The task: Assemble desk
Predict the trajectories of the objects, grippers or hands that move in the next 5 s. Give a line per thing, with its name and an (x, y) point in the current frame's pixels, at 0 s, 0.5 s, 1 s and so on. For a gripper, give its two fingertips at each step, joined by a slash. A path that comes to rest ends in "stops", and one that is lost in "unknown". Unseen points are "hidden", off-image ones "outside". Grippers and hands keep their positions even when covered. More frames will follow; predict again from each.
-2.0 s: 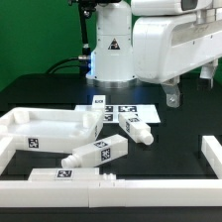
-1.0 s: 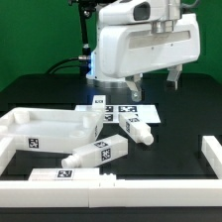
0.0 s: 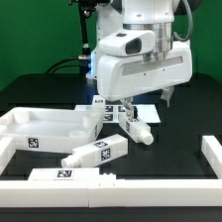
white table leg: (136, 128) (136, 128) (136, 128) (141, 125) (155, 119) (169, 112) (188, 108) (193, 114) (192, 116) stops
gripper: (135, 117)/(160, 109) (131, 116)/(160, 110) (129, 121)/(157, 115) (124, 132)/(152, 125) (133, 130)/(145, 127) (172, 108)/(185, 108) (180, 109)/(193, 109) (188, 115)/(201, 115) (180, 112)/(207, 111) (166, 99)/(197, 95) (159, 101)/(191, 96)

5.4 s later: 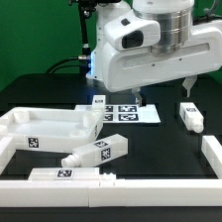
white table leg: (96, 152) (96, 152) (96, 152) (96, 152) (96, 152) (96, 152) (94, 152) (93, 151) (109, 148) (142, 132) (145, 120)
gripper: (145, 105)/(180, 98) (134, 115)/(165, 103) (142, 120)/(168, 105) (119, 133)/(135, 116) (116, 136)/(129, 120) (103, 142)/(101, 129) (102, 149)/(100, 134) (101, 155)/(99, 140) (112, 149)/(111, 142) (161, 136)/(162, 130) (145, 126)/(150, 121)

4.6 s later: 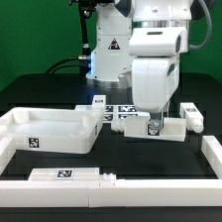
white table leg: (149, 128) (144, 118) (140, 109) (138, 110) (142, 111) (149, 112) (155, 113) (160, 116) stops
gripper: (158, 128)/(161, 123) (144, 126)/(149, 121) (140, 107)/(149, 105) (139, 108)/(149, 105) (136, 110)/(148, 108) (145, 110)/(158, 109) (147, 111)/(160, 110) (154, 116)/(167, 115) (146, 113)/(168, 111) (132, 106)/(164, 101) (122, 112)/(156, 105)

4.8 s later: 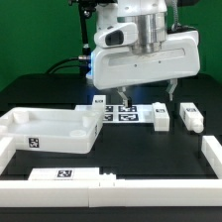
white table leg: (71, 178) (71, 178) (71, 178) (71, 178) (71, 178) (71, 178) (71, 178) (71, 178) (71, 178) (76, 178) (88, 176)
gripper: (130, 108)/(162, 102) (130, 115)/(166, 105) (122, 121)/(157, 111) (112, 136)/(147, 121) (86, 150)/(120, 134) (74, 158)/(107, 141) (65, 166)/(98, 148) (64, 166)/(96, 148) (59, 171)/(90, 153) (65, 174)/(96, 157) (85, 170)/(116, 155)

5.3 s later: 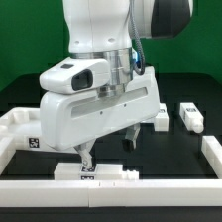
white table leg: (95, 174) (95, 174) (92, 175) (89, 175) (94, 173) (116, 167) (122, 166) (122, 166) (122, 166) (126, 159) (129, 151)
gripper: (93, 166)/(124, 152) (91, 167)/(123, 153) (82, 172)/(112, 157) (74, 173)/(104, 158) (77, 172)/(108, 160) (109, 161)/(139, 152) (112, 159)/(142, 151) (116, 160)/(140, 150) (112, 166)/(137, 152) (117, 174)/(140, 162) (129, 156)/(138, 150)

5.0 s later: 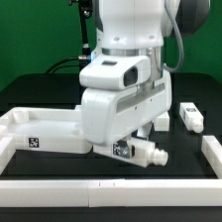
white table leg: (129, 151) (128, 146) (138, 122) (138, 113) (137, 106) (130, 106) (120, 111) (121, 116) (125, 119) stops
gripper: (129, 156)/(138, 150) (130, 149)/(137, 143) (142, 126)/(146, 120) (145, 121)/(146, 115) (144, 107)/(142, 101) (137, 109)/(130, 103) (134, 111)/(123, 107) (129, 112)/(118, 108) (136, 119)/(125, 114) (139, 117)/(118, 107) (132, 102)/(107, 90)

